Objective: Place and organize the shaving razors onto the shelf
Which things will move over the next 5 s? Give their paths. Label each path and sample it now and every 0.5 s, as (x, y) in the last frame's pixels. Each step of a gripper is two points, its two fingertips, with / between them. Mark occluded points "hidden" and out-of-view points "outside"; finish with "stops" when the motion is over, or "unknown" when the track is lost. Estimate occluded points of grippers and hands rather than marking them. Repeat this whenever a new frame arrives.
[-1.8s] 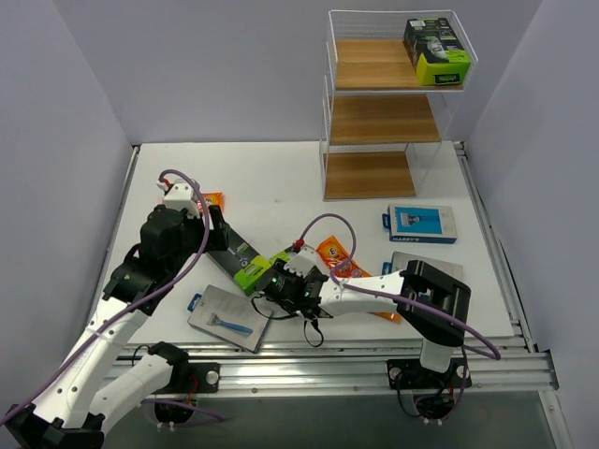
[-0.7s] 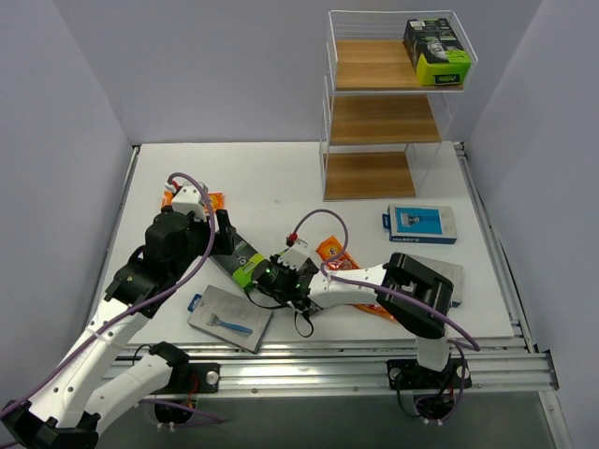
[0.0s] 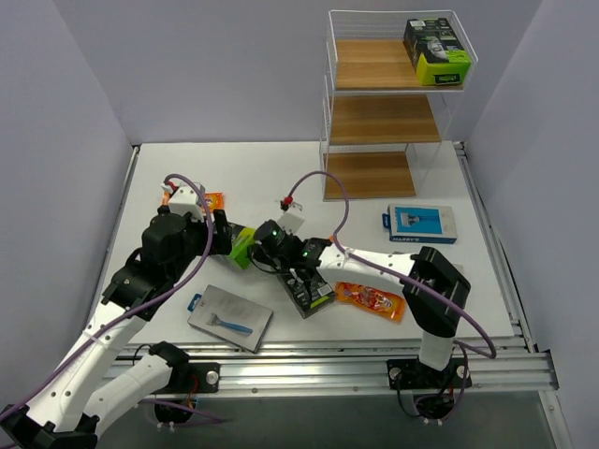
black and green razor box: (235, 246) (255, 241) (268, 239) (272, 245) (282, 245) (285, 244) (287, 244) (288, 244) (289, 244) (291, 244) (297, 241)
robot's right gripper: (251, 249)/(251, 249) (255, 224)/(255, 224) (275, 217)/(275, 217) (271, 213)/(271, 213) (279, 221)/(279, 221) (282, 221)/(282, 221) (287, 220)/(288, 220) (288, 220)/(290, 220) (291, 221)/(291, 221) (292, 222)/(292, 222) (300, 217)/(300, 217)

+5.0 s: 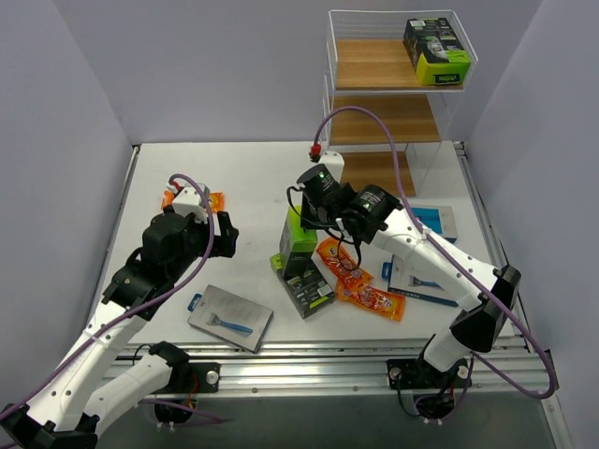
black and green razor box: (298, 241) (329, 200) (360, 167) (380, 139) (378, 130) (357, 148) (340, 164) (323, 181) (313, 222) (310, 253) (308, 256)
robot's left gripper: (204, 226)/(238, 231) (204, 226)/(238, 231) (204, 226)/(238, 231) (208, 227)/(241, 232) (247, 205)/(265, 195) (308, 197)/(296, 170) (317, 206)/(303, 177) (319, 213)/(307, 184) (262, 228)/(245, 202) (253, 244)/(253, 219) (245, 244)/(255, 222)
robot's right gripper: (302, 216)/(302, 216) (336, 176)/(336, 176) (371, 138)/(371, 138) (394, 106)/(394, 106) (394, 93)/(394, 93) (368, 118)/(368, 118) (350, 133)/(350, 133) (327, 157)/(327, 157) (317, 197)/(317, 197) (307, 228)/(307, 228) (301, 231)/(303, 231)

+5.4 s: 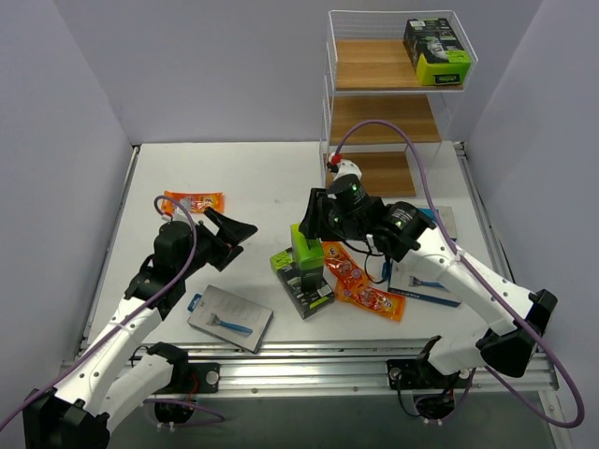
black and green razor box: (308, 256) (308, 256) (308, 256) (308, 256) (308, 255) (327, 228) (362, 182) (394, 131) (403, 94) (409, 74) (402, 64)
robot's left gripper: (242, 247)/(255, 227) (238, 250)/(254, 231) (237, 249)/(253, 231) (236, 249)/(253, 231) (234, 249)/(253, 233) (224, 234)/(248, 222) (215, 232)/(242, 225) (218, 233)/(245, 227) (221, 234)/(247, 228) (224, 235)/(250, 230) (226, 236)/(252, 231)
robot's right gripper: (300, 228)/(312, 228) (290, 235)/(314, 232) (293, 242)/(318, 238) (295, 241)/(312, 238) (297, 240)/(313, 237) (326, 210)/(341, 212) (378, 171)/(389, 180) (424, 119)/(433, 132) (419, 88)/(428, 103) (418, 71)/(426, 87) (418, 67)/(423, 83)

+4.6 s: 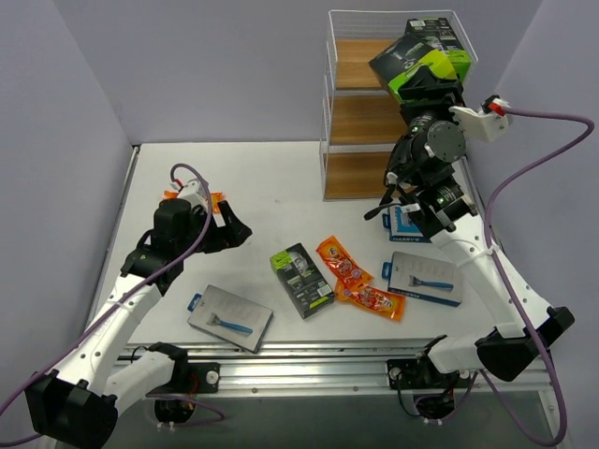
black and green razor box: (412, 69) (398, 62) (388, 60) (381, 60) (376, 61) (374, 61) (374, 62) (376, 63) (378, 65) stops
robot's right gripper: (427, 69)/(434, 85) (410, 65)/(415, 81) (399, 65)/(401, 80) (392, 64)/(394, 80) (381, 69)/(387, 90) (381, 69)/(386, 86) (384, 71)/(386, 88) (393, 73)/(393, 90) (393, 67)/(394, 93) (409, 58)/(411, 94) (418, 93)/(419, 102)

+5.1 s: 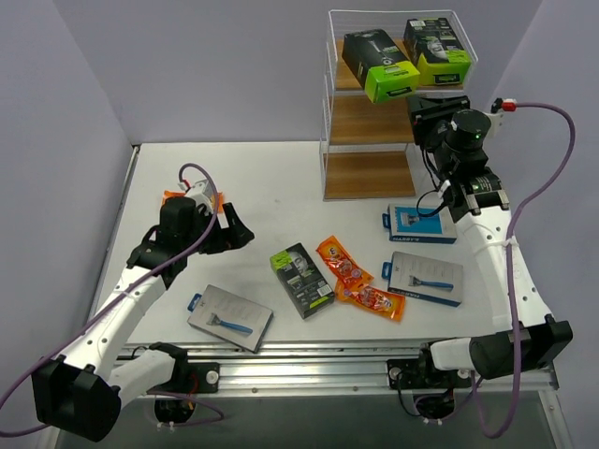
black and green razor box: (380, 65) (379, 64) (379, 64) (379, 63) (377, 60) (381, 60) (391, 64) (390, 66) (389, 65) (391, 62) (394, 57)
robot's right gripper: (410, 97)/(411, 104) (395, 95)/(396, 100) (390, 92)/(390, 95) (392, 87)/(393, 90) (390, 82)/(390, 82) (397, 83)/(397, 83) (408, 87)/(408, 87) (396, 90)/(396, 90) (394, 89)/(394, 89) (394, 84)/(394, 84) (397, 79)/(397, 79)

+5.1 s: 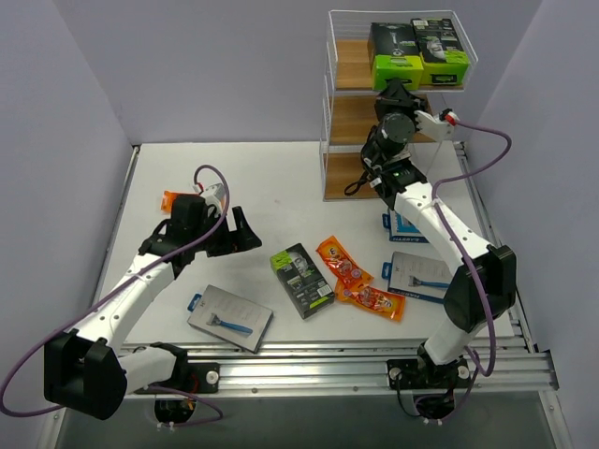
flat black and green razor box: (302, 281) (302, 281) (302, 281) (302, 281) (302, 281) (302, 281) (302, 281) (302, 281) (302, 281) (296, 276) (287, 268)
robot's left gripper: (236, 247)/(261, 242) (236, 247)/(260, 242) (236, 247)/(261, 242) (236, 248)/(261, 242) (234, 244)/(259, 240) (223, 238)/(250, 233) (223, 239)/(250, 235) (249, 259)/(275, 254) (267, 267)/(292, 261) (275, 262)/(300, 256) (289, 239)/(313, 233)
robot's right gripper: (398, 78)/(398, 78) (397, 73)/(397, 73) (396, 70)/(397, 74) (397, 64)/(399, 78) (410, 64)/(413, 86) (396, 116)/(405, 134) (345, 228)/(359, 234) (320, 269)/(332, 271) (321, 285)/(332, 287) (305, 296)/(314, 296) (281, 284)/(289, 284)

